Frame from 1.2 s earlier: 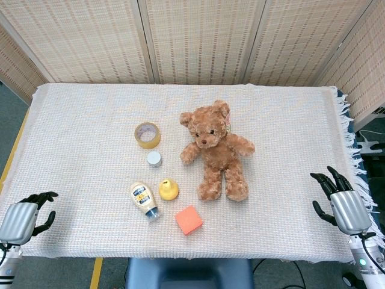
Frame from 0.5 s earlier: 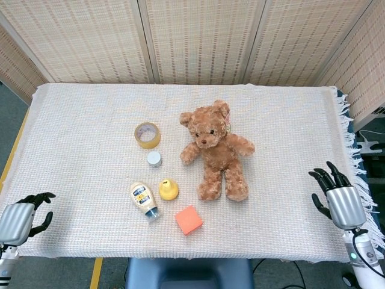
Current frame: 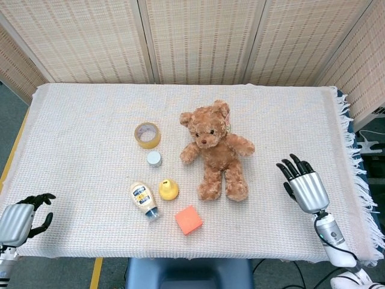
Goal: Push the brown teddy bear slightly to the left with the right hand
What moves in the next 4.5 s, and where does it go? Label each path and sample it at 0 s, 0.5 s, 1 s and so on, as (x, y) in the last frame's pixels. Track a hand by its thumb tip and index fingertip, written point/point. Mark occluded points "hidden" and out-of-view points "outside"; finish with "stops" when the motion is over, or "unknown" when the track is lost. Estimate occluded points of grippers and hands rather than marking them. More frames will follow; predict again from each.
left hand: (51, 214)/(55, 197) (52, 215)/(57, 199) (55, 216)/(60, 200) (57, 217)/(61, 201) (57, 218)/(63, 202) (58, 218)/(63, 203) (59, 219)/(64, 204) stops
right hand: (285, 183)/(277, 164) (270, 169)/(262, 152) (262, 161)/(256, 142) (253, 158)/(248, 141) (251, 157)/(247, 141) (250, 156)/(246, 141) (249, 157)/(246, 141) (250, 153)/(248, 140) (250, 148)/(250, 138) (250, 152)/(250, 143)

